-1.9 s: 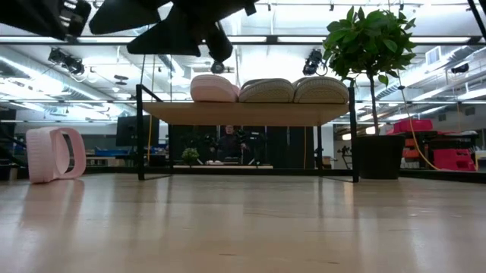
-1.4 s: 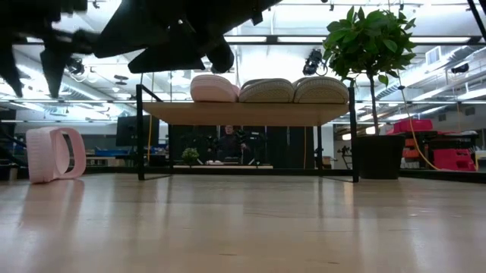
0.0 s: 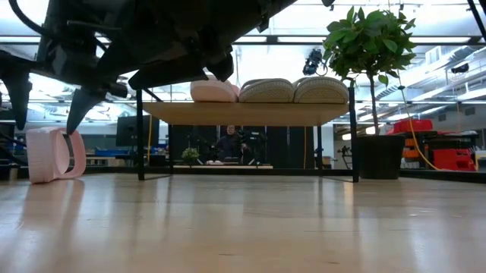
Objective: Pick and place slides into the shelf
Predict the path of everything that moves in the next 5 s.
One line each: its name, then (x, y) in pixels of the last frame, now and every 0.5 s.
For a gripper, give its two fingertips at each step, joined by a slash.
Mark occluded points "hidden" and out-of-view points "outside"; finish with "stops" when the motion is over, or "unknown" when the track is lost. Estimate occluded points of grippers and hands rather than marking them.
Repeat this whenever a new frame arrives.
pink slide: (55, 155) (54, 155) (50, 147) (63, 114) (108, 62) (104, 56) (100, 50) (108, 30) (150, 6) (168, 0) (170, 1)
robot's left gripper: (69, 132)/(22, 128) (68, 142)/(22, 139) (41, 147)/(17, 147) (61, 108)/(50, 108) (107, 45)/(97, 45) (122, 17)/(113, 19) (114, 17)/(105, 18) (90, 1)/outside outside outside outside
robot's right gripper: (103, 65)/(131, 81) (101, 63)/(130, 79) (102, 62)/(129, 79) (111, 28)/(132, 47) outside outside outside outside outside outside outside

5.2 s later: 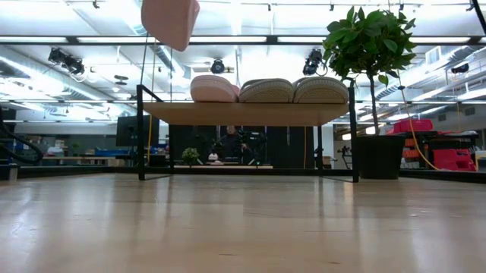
pink slide: (170, 2) (170, 2) (170, 2) (172, 3) (183, 11) (204, 32) (190, 39) (186, 52) (182, 66) (183, 76) (186, 81)
robot's right gripper: outside outside outside outside outside (202, 6)/(205, 3) (189, 6)/(194, 5) (178, 35)/(182, 33) (180, 59)/(183, 55) (182, 71)/(185, 68) (186, 73)/(189, 69)

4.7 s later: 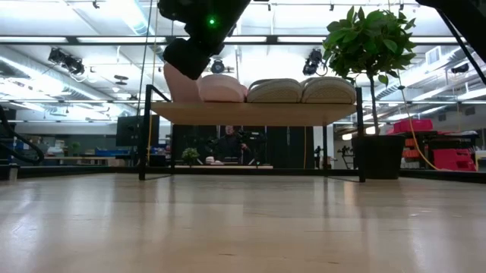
pink slide: (184, 79) (187, 82) (190, 83) (193, 83) (195, 84) (195, 84) (196, 83) (196, 84) (199, 86) (200, 88) (196, 90)
wooden shelf with black frame: (253, 125) (255, 125) (256, 125) (258, 126) (259, 126) stops
pink slide: (222, 89) (225, 89) (226, 89) (227, 90) (229, 90) (229, 90) (230, 90) (231, 90) (233, 91) stops
olive slide: (274, 91) (277, 91) (278, 91) (280, 92) (281, 92) (281, 92) stops
robot's right gripper: (183, 72)/(187, 68) (187, 73)/(189, 69) (185, 70)/(187, 66) (192, 79)/(194, 75) (197, 82)/(198, 78) (192, 79)/(194, 76) (195, 77)/(196, 74) (192, 78)/(194, 74) (200, 83)/(201, 80) (201, 83)/(202, 80) (192, 92)/(194, 89)

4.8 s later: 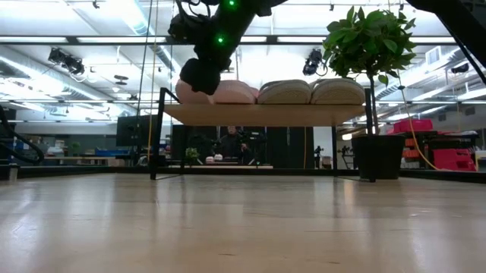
pink slide: (196, 89) (195, 90) (192, 91) (191, 91) (190, 88) stops
robot's right gripper: (192, 89)/(194, 86) (192, 94)/(193, 92) (187, 95)/(189, 93) (187, 95)/(188, 92) (187, 88)/(189, 86) (187, 88)/(188, 86) (185, 86)/(187, 84) (187, 79)/(188, 77) (186, 81)/(187, 79) (190, 89)/(191, 81) (202, 61)/(204, 54)

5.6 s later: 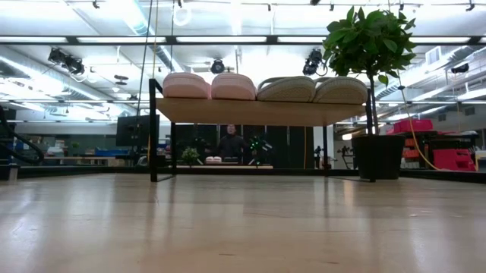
robot's left gripper: outside outside outside outside (180, 0)/outside (192, 15)/(192, 15) (183, 7)/(183, 7) (152, 11)/(152, 10) (139, 32)/(139, 32) (135, 40)/(135, 40) (135, 74)/(135, 74)
robot's right gripper: (311, 7)/(311, 7) (364, 23)/(364, 23) (391, 47)/(391, 47) (382, 37)/(382, 37) (370, 6)/(370, 6) (359, 28)/(359, 28) (361, 23)/(361, 23) (368, 24)/(368, 24) (369, 29)/(369, 29) (367, 31)/(367, 31) (367, 34)/(367, 34)

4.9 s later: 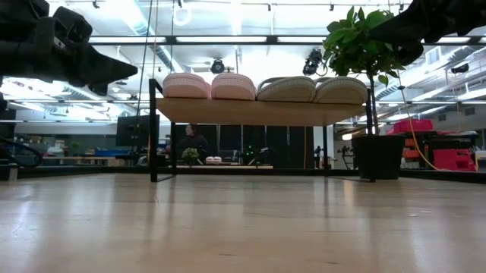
robot's left gripper: (135, 70)/(135, 70) (129, 47)/(129, 47) (125, 63)/(125, 63) (121, 64)/(119, 63) (121, 64)/(120, 64) (121, 63)/(120, 63) (121, 63)/(120, 63) (120, 64)/(118, 63) (120, 61)/(119, 60) stops
robot's right gripper: (367, 33)/(367, 33) (367, 34)/(367, 34) (367, 34)/(367, 34) (377, 33)/(377, 33) (390, 27)/(390, 27) (383, 49)/(383, 49) (383, 63)/(383, 63) (383, 70)/(383, 70) (383, 76)/(382, 77) stops

